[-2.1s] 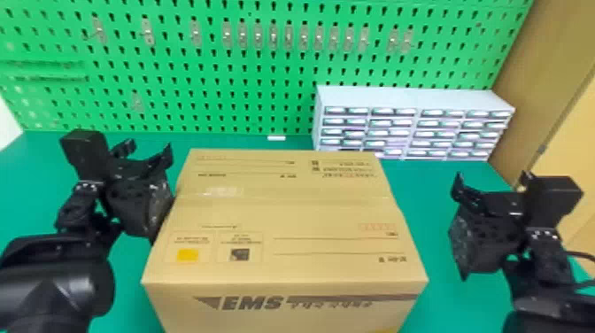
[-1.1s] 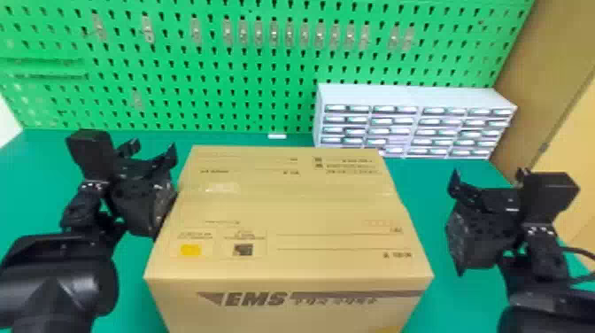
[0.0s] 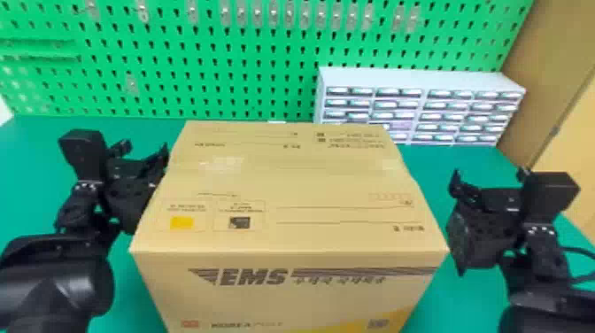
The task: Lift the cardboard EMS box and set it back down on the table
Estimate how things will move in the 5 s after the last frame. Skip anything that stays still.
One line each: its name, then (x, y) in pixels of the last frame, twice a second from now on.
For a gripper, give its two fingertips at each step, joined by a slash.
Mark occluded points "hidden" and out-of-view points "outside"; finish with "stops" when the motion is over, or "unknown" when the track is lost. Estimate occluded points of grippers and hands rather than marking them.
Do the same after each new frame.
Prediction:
cardboard EMS box: (289, 233) (289, 222) (289, 222) (289, 222) (297, 223) (303, 222) (302, 219) (300, 204) (298, 185) (298, 182) (298, 180)
left gripper: (128, 142)/(166, 145) (113, 144)/(152, 145) (114, 145)/(153, 146) (119, 146)/(158, 148) (137, 148)/(174, 152) (148, 147)/(184, 153) (150, 143)/(186, 150) (149, 127)/(185, 136) (144, 107)/(181, 115) (143, 104)/(180, 112) (142, 100)/(179, 109)
right gripper: (456, 170)/(521, 169) (457, 171)/(522, 170) (455, 172)/(520, 171) (452, 172)/(517, 171) (437, 170)/(499, 167) (427, 167)/(487, 162) (425, 163)/(484, 158) (426, 149)/(484, 143) (430, 129)/(487, 123) (431, 127)/(488, 120) (431, 125)/(489, 118)

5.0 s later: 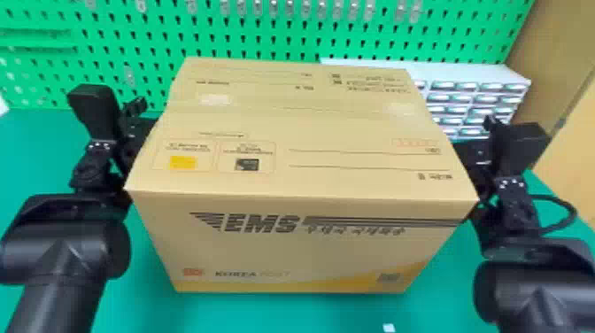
cardboard EMS box: (298, 180) (298, 180) (297, 180) (296, 181) (289, 195) (290, 212) (301, 219) (311, 221) stops
left gripper: (142, 100)/(179, 109) (142, 101)/(179, 109) (142, 101)/(179, 110) (140, 102)/(178, 111) (140, 114)/(178, 123) (145, 138)/(182, 146) (142, 140)/(179, 146) (127, 139)/(165, 142) (113, 141)/(152, 143) stops
right gripper: (431, 125)/(489, 118) (430, 124)/(488, 118) (429, 124)/(486, 118) (423, 126)/(482, 120) (409, 142)/(467, 138) (403, 162)/(460, 158) (423, 165)/(482, 163) (457, 167)/(521, 168) (479, 173)/(546, 176) (481, 175)/(551, 178) (476, 172)/(543, 174)

